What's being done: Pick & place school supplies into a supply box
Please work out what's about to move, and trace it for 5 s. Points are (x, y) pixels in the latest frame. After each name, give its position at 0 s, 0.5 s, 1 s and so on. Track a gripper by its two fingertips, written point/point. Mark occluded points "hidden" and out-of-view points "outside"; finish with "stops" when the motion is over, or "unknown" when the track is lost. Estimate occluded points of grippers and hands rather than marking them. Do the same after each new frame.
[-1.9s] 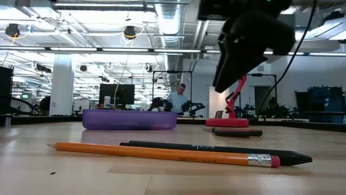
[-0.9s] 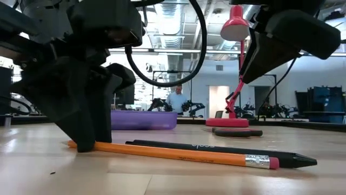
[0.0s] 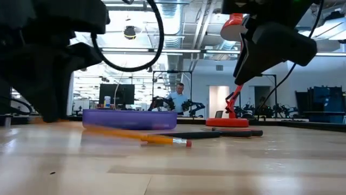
orange pencil: (111, 132) (114, 139) (114, 139) (104, 138) (77, 132) (91, 109) (104, 85) (131, 97) (132, 103) hidden hidden
robot's left gripper: (59, 120)/(53, 121) (101, 112)/(88, 117) (120, 143)/(109, 148) (82, 152)/(79, 153) (44, 152)/(43, 152) (49, 123)/(49, 123) (90, 83)/(90, 83) (129, 100)/(129, 101) (127, 103)/(126, 105) (124, 100)/(124, 106) (125, 73)/(124, 80)
robot's right gripper: (237, 84)/(235, 78) (232, 84)/(231, 78) (240, 95)/(238, 89) (241, 100)/(239, 94) (239, 100)/(238, 94) (235, 100)/(234, 93) (233, 99)/(232, 93) (230, 98)/(230, 92) (230, 98)/(230, 92) (230, 98)/(230, 92) (207, 98)/(205, 92)

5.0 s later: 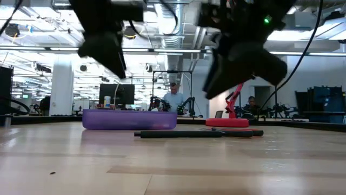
black pen: (183, 134) (183, 134) (183, 134) (183, 134) (185, 135) (184, 130) (166, 106) (148, 81) (140, 80) hidden hidden
robot's left gripper: (125, 73)/(124, 80) (86, 28)/(81, 31) outside stops
robot's right gripper: (207, 98)/(205, 92) (178, 102)/(173, 101) (182, 134)/(177, 131) (191, 137)/(187, 136) (189, 137)/(189, 137) (198, 136)/(198, 136) (184, 85)/(184, 85) (153, 78)/(153, 78) (142, 84)/(142, 84) (136, 84)/(137, 82) (143, 93)/(146, 88)

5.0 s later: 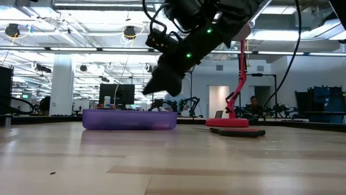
red and black scissors: (230, 132) (230, 132) (230, 132) (230, 132) (229, 132) (227, 132) (226, 131) (224, 121) (215, 101) (188, 82) (159, 81)
robot's left gripper: outside outside outside outside outside outside outside outside outside outside (39, 2)/outside
robot's right gripper: (143, 93)/(146, 88) (181, 98)/(182, 95) (238, 111)/(237, 108) (240, 122)/(242, 120) (243, 135)/(248, 132) (248, 139)/(249, 137) (249, 137)/(250, 135) (251, 128)/(251, 125) (239, 109)/(239, 105) (210, 92)/(210, 88) (172, 80)/(173, 77)

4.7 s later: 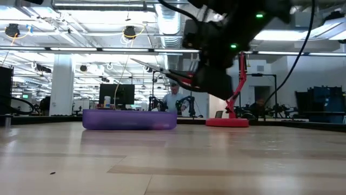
red and black scissors: (172, 74) (150, 85) (136, 94) (135, 103) (135, 111) (136, 119) stops
robot's right gripper: (193, 85)/(193, 81) (162, 83)/(163, 80) (153, 103)/(153, 100) (158, 108)/(158, 105) (158, 111)/(158, 105) (156, 101)/(156, 93) (146, 89)/(147, 84) (139, 90)/(141, 88) (157, 101)/(159, 99) (158, 117)/(159, 113) (150, 109)/(152, 105)

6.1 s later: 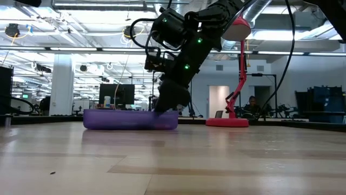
red and black scissors: (136, 122) (139, 123) (143, 124) (151, 126) (160, 128) (169, 130) (178, 132) stops
purple plastic supply box: (131, 120) (134, 120) (139, 120) (148, 121) (156, 122) (164, 123) (167, 125) stops
robot's left gripper: (38, 3)/outside (39, 2)/outside (39, 2)/outside (40, 1)/outside outside (61, 8)/(57, 7) (64, 60)/(65, 65) (65, 77)/(66, 82) (87, 89)/(86, 93) (108, 97)/(109, 100) (106, 113)/(109, 116)
robot's right gripper: (154, 116)/(154, 113) (170, 124)/(170, 120) (173, 118)/(172, 115) (192, 123)/(189, 121) (211, 126)/(206, 124) (230, 128)/(219, 125) (209, 104)/(202, 100) (198, 72)/(195, 73) (212, 73)/(212, 75) (225, 107)/(226, 107) (233, 122)/(235, 121)

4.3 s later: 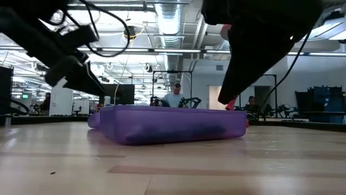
red and black scissors: (178, 132) (178, 132) (181, 132) (189, 133) (195, 132) (193, 125) (196, 133) (196, 133) (197, 133) stops
purple plastic supply box: (167, 125) (167, 125) (168, 125) (170, 126) (169, 125) (162, 120) (158, 126) (158, 126) (159, 126) (160, 126) (156, 126)
robot's left gripper: (105, 91)/(105, 94) (109, 104)/(111, 107) (111, 124)/(114, 127) (113, 128)/(113, 130) (106, 134)/(105, 136) (99, 135)/(95, 138) (76, 129)/(68, 133) (98, 121)/(92, 125) (97, 128)/(90, 131) (96, 132)/(89, 135) (88, 135)/(81, 137)
robot's right gripper: (222, 101)/(223, 100) (229, 116)/(231, 115) (238, 129)/(239, 127) (251, 147)/(252, 146) (237, 147)/(238, 145) (238, 150)/(237, 147) (251, 153)/(249, 148) (253, 154)/(251, 150) (256, 150)/(253, 146) (255, 147)/(251, 143) (252, 145)/(248, 140)

